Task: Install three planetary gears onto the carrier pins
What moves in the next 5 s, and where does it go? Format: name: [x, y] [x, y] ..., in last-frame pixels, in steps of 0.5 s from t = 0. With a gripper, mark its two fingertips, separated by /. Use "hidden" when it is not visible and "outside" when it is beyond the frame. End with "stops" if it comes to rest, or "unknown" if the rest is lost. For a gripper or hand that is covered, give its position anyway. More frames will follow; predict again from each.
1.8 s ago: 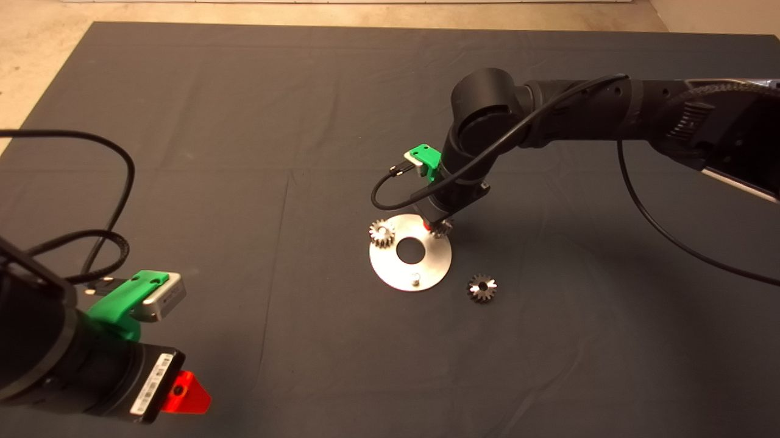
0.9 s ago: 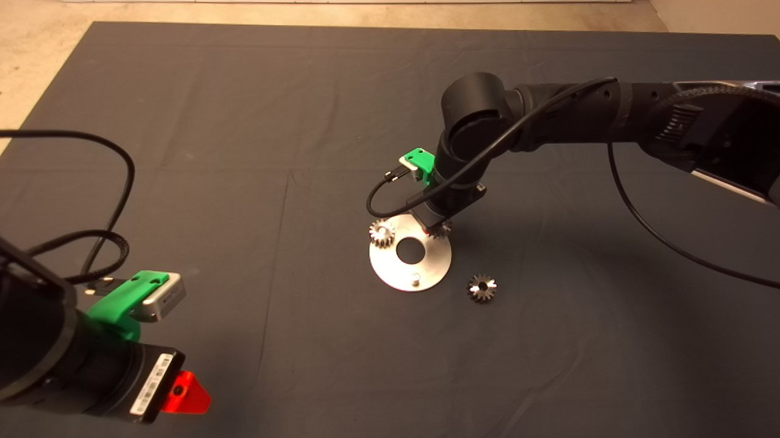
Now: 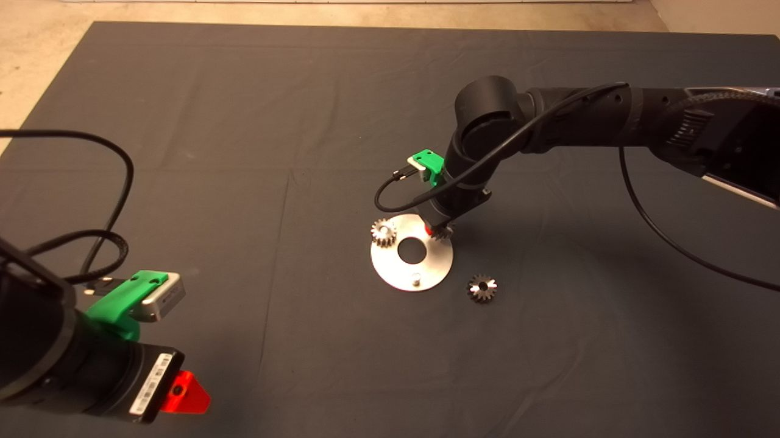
robot's right gripper: [433, 229]/[449, 220] [434, 227]/[450, 218] [433, 227]/[450, 218] [434, 206]/[453, 195] [436, 182]/[461, 167] [498, 197]/[530, 174] [542, 286]/[581, 253] [548, 336]/[592, 302] [538, 339]/[591, 302] [514, 331]/[568, 296] [486, 327]/[538, 290]

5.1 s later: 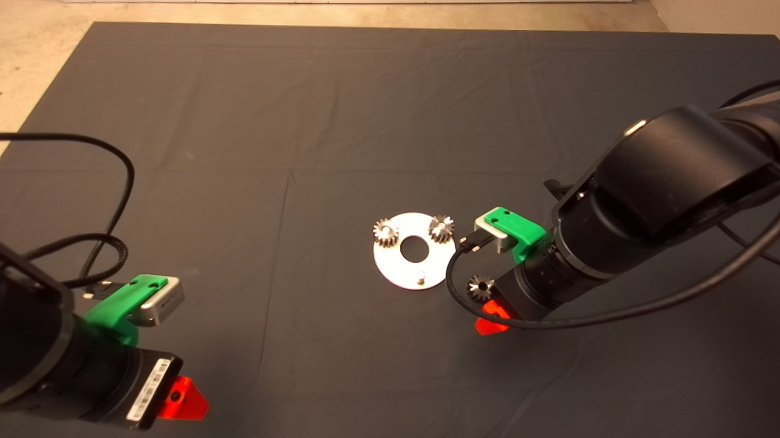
robot's right gripper: [484, 326]/[535, 289] [469, 314]/[512, 277] [476, 299]/[515, 263] [486, 310]/[523, 274] [488, 309]/[521, 276] [477, 305]/[506, 276] [463, 299]/[487, 270] [464, 291]/[485, 266] [468, 291]/[486, 267] [473, 292]/[487, 269] [475, 296]/[487, 274]

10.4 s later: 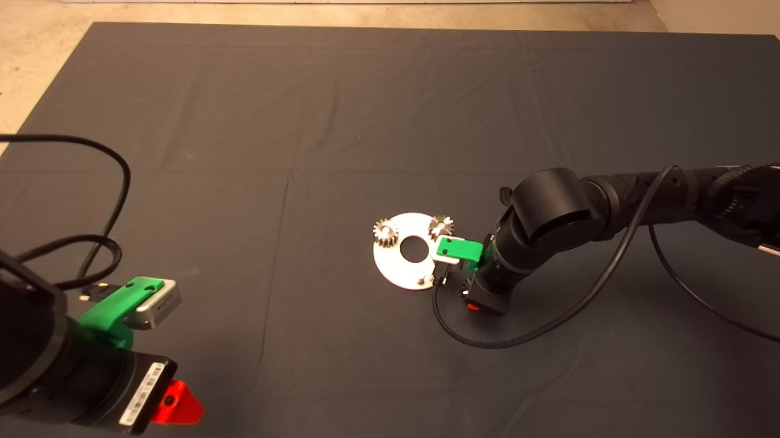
small metal gear: [475, 292] [463, 282] [452, 275] [437, 271] [430, 268] [423, 265] [422, 269] [422, 272] hidden hidden hidden
robot's right gripper: [472, 303]/[478, 285] [462, 291]/[469, 274] [455, 283]/[462, 265] [438, 281]/[446, 263] [426, 276]/[435, 258] [424, 275]/[432, 257] [423, 277]/[432, 260] [422, 282]/[431, 265] [420, 279]/[428, 262] stops

